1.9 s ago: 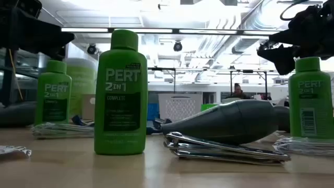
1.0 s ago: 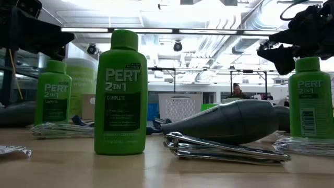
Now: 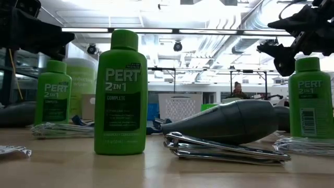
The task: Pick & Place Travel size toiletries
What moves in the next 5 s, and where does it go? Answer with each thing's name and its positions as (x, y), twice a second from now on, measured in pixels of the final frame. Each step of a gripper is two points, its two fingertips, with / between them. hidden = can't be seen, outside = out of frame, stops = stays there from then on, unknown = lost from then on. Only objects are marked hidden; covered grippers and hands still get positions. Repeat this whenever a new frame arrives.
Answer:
gray tapered bottle: (290, 119) (290, 119) (290, 119) (290, 119) (290, 119) (290, 119) (290, 119) (277, 108) (231, 84) (203, 61) (189, 50)
robot's left gripper: (73, 43)/(60, 38) (78, 44)/(68, 39) (77, 44)/(66, 39) (77, 45)/(66, 39) (77, 45)/(66, 39) (77, 45)/(66, 39) (77, 45)/(66, 39) (83, 50)/(78, 44) (90, 47)/(87, 48) (127, 39)/(125, 49) (160, 36)/(156, 44)
robot's right gripper: (267, 29)/(258, 48) (264, 30)/(257, 48) (271, 50)/(261, 63) (294, 88)/(278, 94) (314, 114)/(292, 113) (324, 135)/(301, 130) (320, 136)/(304, 132) (301, 120)/(292, 118) (240, 93)/(238, 95) (211, 73)/(210, 79) (201, 59)/(199, 66)

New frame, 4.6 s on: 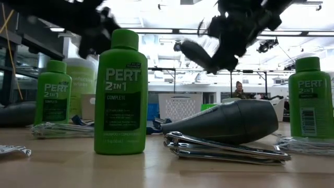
gray tapered bottle: (198, 56) (187, 48) (175, 40) (165, 33) (159, 29) (158, 25) (158, 24) (155, 27) (147, 37) hidden hidden
robot's left gripper: (137, 42)/(134, 52) (160, 36)/(158, 41) (157, 46)/(156, 43) (159, 34)/(158, 24) (165, 32)/(164, 19) (167, 29)/(165, 16) (168, 27)/(166, 14) (168, 26)/(167, 19) (160, 40)/(164, 36) (126, 75)/(135, 75) (114, 89)/(124, 89)
robot's right gripper: (207, 65)/(206, 71) (194, 62)/(194, 68) (177, 65)/(178, 67) (166, 44)/(168, 47) (158, 42)/(160, 44) (157, 35)/(159, 39) (154, 37)/(157, 41) (154, 39)/(157, 43) (167, 43)/(173, 48) (179, 38)/(184, 44) (179, 38)/(185, 44)

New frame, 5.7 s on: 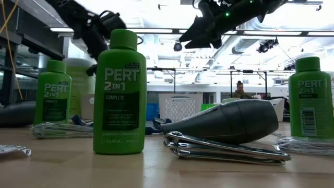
robot's left gripper: (116, 87)/(128, 86) (84, 78)/(91, 79) (51, 74)/(39, 72) (14, 99)/outside (13, 116)/outside (25, 122)/(0, 127) (26, 123)/(12, 125) (82, 80)/(79, 83) (115, 64)/(123, 67) (110, 83)/(119, 86) (107, 86)/(118, 90)
robot's right gripper: (180, 41)/(186, 47) (184, 47)/(188, 54) (185, 48)/(188, 55) stops

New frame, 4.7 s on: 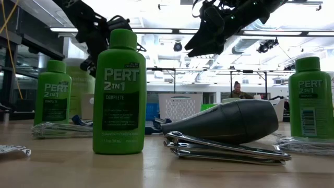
gray tapered bottle: (223, 123) (223, 123) (223, 123) (223, 123) (223, 123) (223, 123) (224, 123) (222, 123) (217, 123) (229, 78) (214, 56)
robot's left gripper: (108, 86)/(117, 90) (105, 86)/(118, 91) (113, 72)/(124, 74) (110, 63)/(119, 65) (109, 64)/(118, 66) (108, 65)/(116, 67) (108, 64)/(116, 67) (108, 65)/(116, 67) (107, 65)/(114, 68) (109, 68)/(116, 72) (118, 66)/(125, 69)
robot's right gripper: (186, 49)/(189, 56) (187, 51)/(190, 58) (192, 49)/(193, 56) (221, 24)/(209, 38) (220, 25)/(209, 46) (222, 52)/(212, 69) (233, 85)/(226, 95) (243, 134)/(233, 131) (239, 147)/(233, 142) (248, 92)/(243, 91) (222, 86)/(222, 83)

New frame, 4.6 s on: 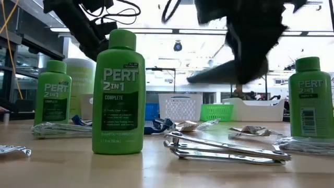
gray tapered bottle: (231, 72) (211, 53) (191, 35) (176, 26) (160, 26) (150, 28) (146, 36) (142, 44) hidden hidden hidden
robot's left gripper: (111, 69)/(118, 73) (122, 65)/(128, 67) (146, 48)/(150, 45) (163, 30)/(165, 22) (165, 27)/(166, 17) (165, 29)/(165, 21) (164, 31)/(164, 25) (157, 45)/(160, 43) (126, 69)/(133, 70) (114, 89)/(122, 89) (113, 91)/(123, 91)
robot's right gripper: (241, 83)/(237, 81) (218, 85)/(220, 83) (181, 51)/(184, 54) (171, 36)/(173, 41) (147, 32)/(150, 37) (145, 35)/(148, 40) (145, 37)/(149, 43) (148, 54)/(155, 58) (160, 50)/(169, 54) (163, 49)/(172, 54) (164, 52)/(173, 56)

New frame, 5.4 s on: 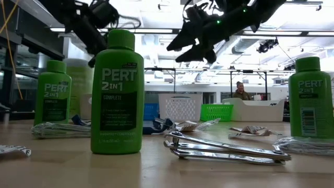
robot's left gripper: (121, 76)/(130, 75) (128, 69)/(135, 67) (126, 71)/(132, 70) stops
robot's right gripper: (168, 50)/(176, 60) (191, 48)/(199, 61) (211, 39)/(218, 57) (282, 50)/(291, 68) outside outside outside outside outside outside (285, 78)/(285, 77)

